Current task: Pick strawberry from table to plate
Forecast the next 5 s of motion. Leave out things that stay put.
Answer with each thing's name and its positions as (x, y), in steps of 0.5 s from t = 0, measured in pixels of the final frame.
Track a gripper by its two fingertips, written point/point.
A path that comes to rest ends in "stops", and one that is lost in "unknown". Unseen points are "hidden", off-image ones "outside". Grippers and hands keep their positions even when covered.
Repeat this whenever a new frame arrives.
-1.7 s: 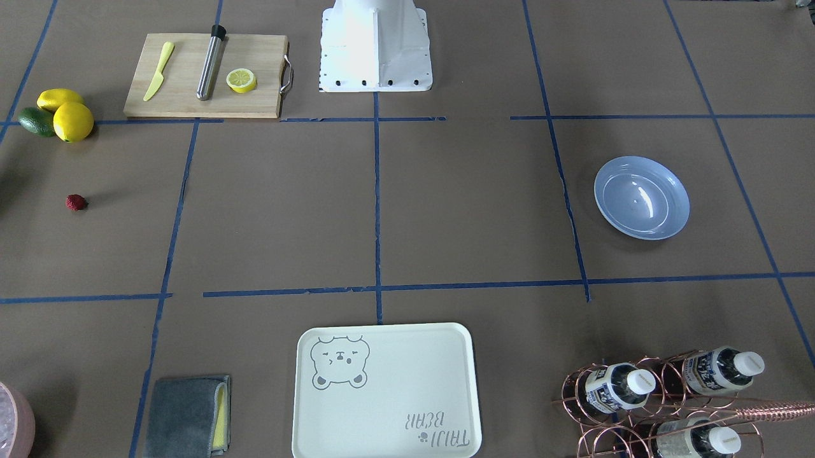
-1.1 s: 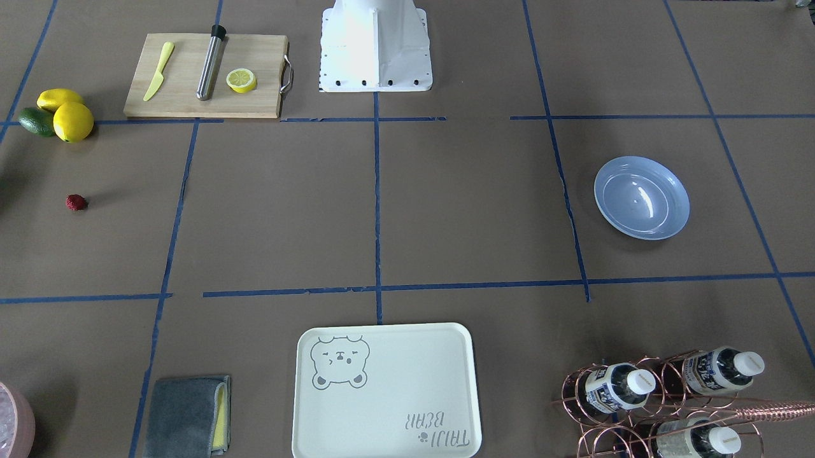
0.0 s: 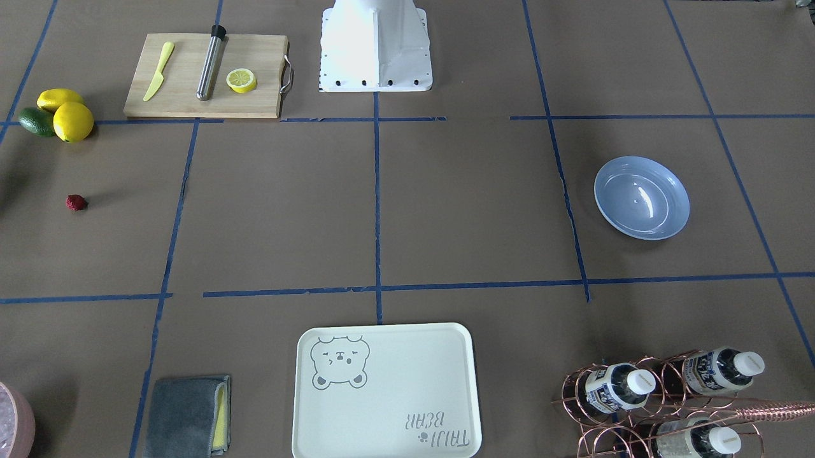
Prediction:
blue plate: (642, 197) (642, 197) (642, 197) (642, 197) (616, 200) (532, 208) (449, 217) (384, 211) (381, 208) stops
robot's left gripper: outside (814, 216)/(764, 192) (736, 217)/(708, 210) (696, 212)/(675, 206) (680, 209)/(674, 207) (649, 218)/(648, 218) (523, 238)/(522, 237) (427, 213)/(425, 213) (421, 207)/(419, 207) (427, 207)/(415, 205) (527, 209)/(481, 197)

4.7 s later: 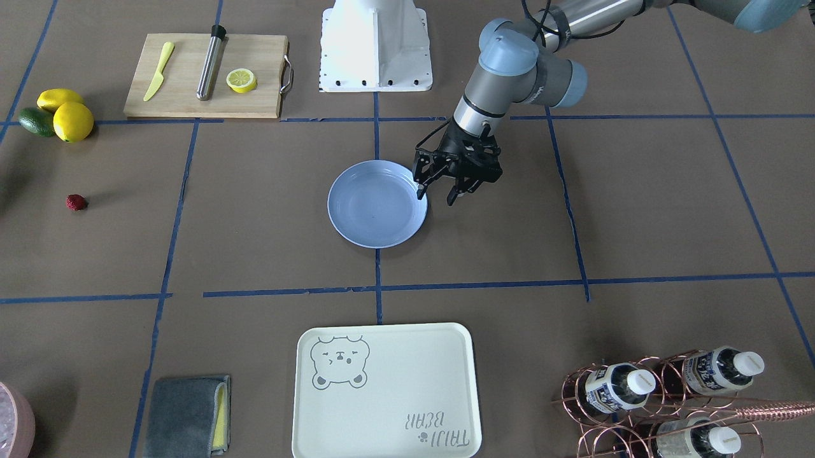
red strawberry: (76, 202) (76, 202) (76, 202) (76, 202) (76, 202) (76, 202) (76, 202) (147, 203) (239, 204) (331, 205) (362, 207)
robot's left gripper: (443, 205)/(417, 200) (599, 220)/(547, 206) outside/(810, 210) outside outside stops
robot's right gripper: outside outside outside (40, 205)/outside (74, 193)/(23, 206) (94, 198)/(48, 208) (92, 204)/(69, 210) (108, 206)/(92, 210) (207, 224)/(191, 229) (342, 212)/(325, 215) (384, 213)/(368, 215)

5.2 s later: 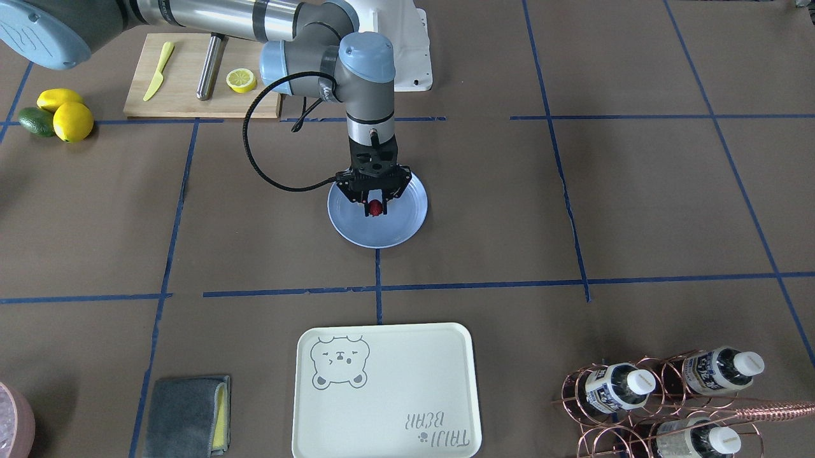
robot's right gripper: (385, 213)/(370, 215) (385, 212)/(370, 214) (385, 209)/(370, 210) (395, 209)/(354, 214) (288, 272)/(234, 282) (53, 298)/outside outside outside outside stops

